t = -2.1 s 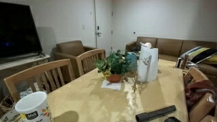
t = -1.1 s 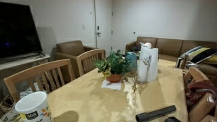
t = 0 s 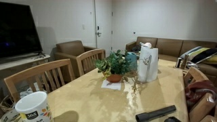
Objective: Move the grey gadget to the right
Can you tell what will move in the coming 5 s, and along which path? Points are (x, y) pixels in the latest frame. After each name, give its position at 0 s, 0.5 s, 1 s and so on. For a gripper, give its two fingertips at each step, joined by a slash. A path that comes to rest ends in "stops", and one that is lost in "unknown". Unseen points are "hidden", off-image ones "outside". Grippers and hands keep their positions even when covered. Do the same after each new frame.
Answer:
gripper: outside (205, 49)/outside (201, 49)/outside (182, 58)/(207, 78) (173, 84)/(207, 106) (173, 86)/(207, 108) (172, 103)/outside (167, 100)/(199, 115) (169, 101)/(199, 114) (170, 103)/(200, 116) (172, 109)/outside

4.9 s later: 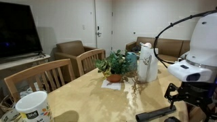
gripper: (172, 108)/(202, 121) (167, 110)/outside (158, 114)/outside (156, 118)/outside (156, 118)/outside (156, 118)/outside (156, 118)/outside (158, 119)/outside (160, 121)/outside outside outside

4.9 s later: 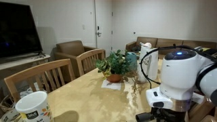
gripper: outside outside outside outside outside outside outside outside outside outside (157, 121)/outside

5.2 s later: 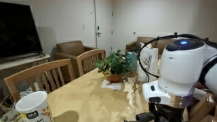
grey handheld vacuum gadget: (156, 121) (156, 121) (155, 121) (153, 121) (153, 121) (153, 121) stops
gripper: (157, 121)/outside outside outside (153, 121)/outside (154, 120)/outside (154, 121)/outside (152, 120)/outside stops

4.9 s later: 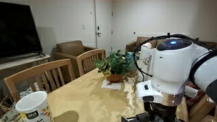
grey handheld vacuum gadget: (152, 121) (149, 121) (148, 121) (146, 121) (144, 121) stops
gripper: (152, 120)/outside (149, 118)/outside (147, 116)/outside (147, 115)/outside (144, 115)/outside (144, 114)/outside (144, 115)/outside (144, 116)/outside (144, 118)/outside (147, 120)/outside (146, 119)/outside

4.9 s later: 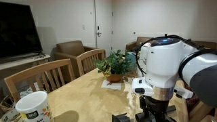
grey handheld vacuum gadget: (143, 121) (143, 121) (142, 121) (141, 121) (140, 121) (140, 121) (140, 121) (139, 121) (138, 121) (135, 121) (135, 121)
gripper: (147, 119)/outside (146, 118)/outside (145, 117)/outside (145, 116)/outside (144, 116)/outside (145, 116)/outside (144, 116)/outside (143, 115)/outside (141, 115)/outside (138, 115)/outside (138, 115)/outside

